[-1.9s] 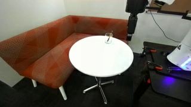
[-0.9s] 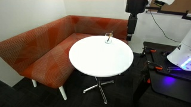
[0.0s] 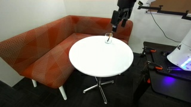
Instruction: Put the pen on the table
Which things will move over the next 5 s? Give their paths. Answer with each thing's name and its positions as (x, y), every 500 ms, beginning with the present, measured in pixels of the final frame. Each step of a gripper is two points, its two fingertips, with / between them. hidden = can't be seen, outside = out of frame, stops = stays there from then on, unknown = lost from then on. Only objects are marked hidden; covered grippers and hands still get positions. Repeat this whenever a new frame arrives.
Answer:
gripper: (122, 27)/(114, 31) (115, 24)/(104, 25) (114, 25)/(103, 26) (113, 25)/(101, 23) (115, 23)/(103, 20) (117, 22)/(106, 18) (114, 22)/(104, 18) (114, 24)/(105, 20) (116, 24)/(108, 21) (116, 24)/(108, 21) (114, 25)/(107, 21)

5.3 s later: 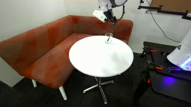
gripper: (114, 25)/(107, 21) (113, 26)/(108, 23) (110, 31)/(106, 28) (109, 32)/(107, 31) (111, 33)/(109, 31) (112, 33)/(110, 32) (112, 33)/(110, 31) (110, 33)/(108, 31) (110, 33)/(108, 31) (110, 34)/(109, 33) (110, 35)/(108, 34)

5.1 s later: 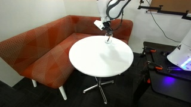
orange and black pen: (110, 36) (110, 36) (110, 36) (110, 36) (109, 37) (109, 36) (109, 35) (111, 30) (108, 28) (104, 31) (101, 35)
gripper: (110, 35)/(108, 34) (111, 36)/(109, 34) (111, 36)/(109, 34) (111, 36)/(110, 34) (111, 36)/(110, 35) (111, 35)/(110, 35) (111, 33)/(110, 32) (113, 28)/(112, 28) (111, 25)/(110, 24) (105, 27)/(104, 26) (102, 30)/(100, 29)

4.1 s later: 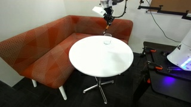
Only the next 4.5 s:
orange and black pen: (107, 28) (103, 32) (100, 36) (96, 40) (97, 42) (97, 45) (97, 48) (99, 53) (101, 56) (101, 56)
gripper: (109, 25)/(108, 25) (104, 28)/(102, 27) (101, 31)/(99, 31) (98, 36)/(96, 36) (93, 42)/(91, 42) (94, 44)/(92, 44) (97, 44)/(95, 45) (101, 44)/(97, 46) (103, 41)/(94, 46) (103, 40)/(94, 46)

